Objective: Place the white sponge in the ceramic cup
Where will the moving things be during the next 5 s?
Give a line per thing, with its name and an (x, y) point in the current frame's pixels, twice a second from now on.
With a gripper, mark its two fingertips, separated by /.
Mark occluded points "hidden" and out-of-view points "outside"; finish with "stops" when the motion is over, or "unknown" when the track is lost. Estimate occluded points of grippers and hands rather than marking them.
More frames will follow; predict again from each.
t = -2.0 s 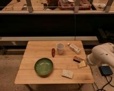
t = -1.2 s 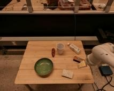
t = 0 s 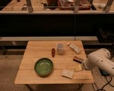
robot's right gripper: (88, 68)/(75, 70) (85, 71)/(72, 73) (81, 75)/(69, 76) (79, 75)/(67, 76) (78, 75)/(66, 76) (77, 75)/(66, 76) (78, 75)/(66, 76) (75, 71)/(66, 80) (75, 71)/(66, 79) stops

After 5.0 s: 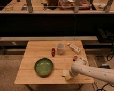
white sponge: (68, 74) (68, 73) (67, 73) (67, 72) (68, 70) (68, 69) (69, 67) (69, 62) (68, 57) (68, 52) (67, 47)
robot's right gripper: (75, 71)/(66, 78) (73, 71)/(68, 76) (74, 70)/(66, 77) (73, 69)/(65, 77) (69, 71)/(65, 76) (67, 73)/(67, 74) (68, 68)/(68, 68) (71, 59)/(70, 60) (69, 54)/(69, 55) (68, 48)/(68, 48) (67, 47)/(65, 49)

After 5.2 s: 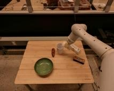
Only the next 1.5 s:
white sponge: (67, 45) (66, 45) (65, 45) (64, 45)
robot's right gripper: (67, 46)/(65, 48) (66, 45)/(63, 48) (66, 44)/(62, 48) (66, 44)/(62, 48)

